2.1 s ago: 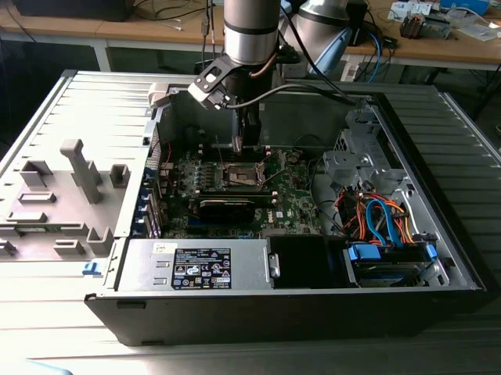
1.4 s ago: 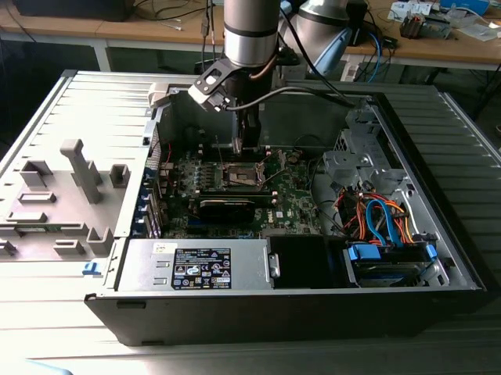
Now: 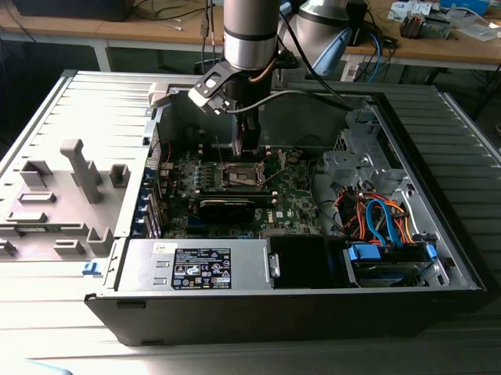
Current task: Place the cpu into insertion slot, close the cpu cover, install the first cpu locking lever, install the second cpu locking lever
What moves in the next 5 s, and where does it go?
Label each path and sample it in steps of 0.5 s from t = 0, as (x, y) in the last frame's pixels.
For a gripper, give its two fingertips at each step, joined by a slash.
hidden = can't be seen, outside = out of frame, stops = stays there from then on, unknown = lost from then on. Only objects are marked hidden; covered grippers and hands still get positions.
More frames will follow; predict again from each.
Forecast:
square CPU chip: (247, 153) (247, 155) (247, 156) (247, 157) (247, 158) (246, 158) (246, 160) (246, 162) stops
gripper: (246, 157)/(244, 142) (246, 158)/(244, 143) (246, 160)/(244, 145) (246, 162)/(244, 146) (246, 162)/(244, 147) (246, 163)/(244, 147) (246, 164)/(244, 149) (246, 166)/(243, 151) stops

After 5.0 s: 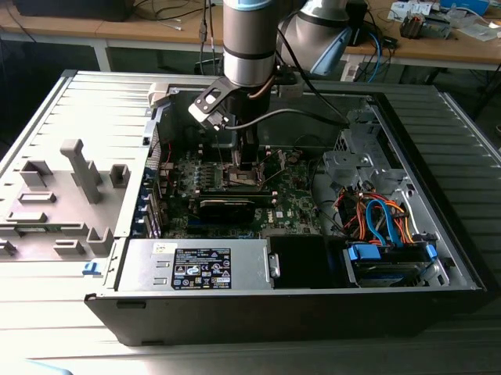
square CPU chip: (246, 164) (246, 165) (245, 166) (244, 170) (243, 174) stops
gripper: (246, 168)/(243, 153) (246, 169)/(243, 153) (246, 170)/(243, 154) (245, 174)/(243, 158) (244, 179)/(242, 163) (243, 181)/(242, 165) stops

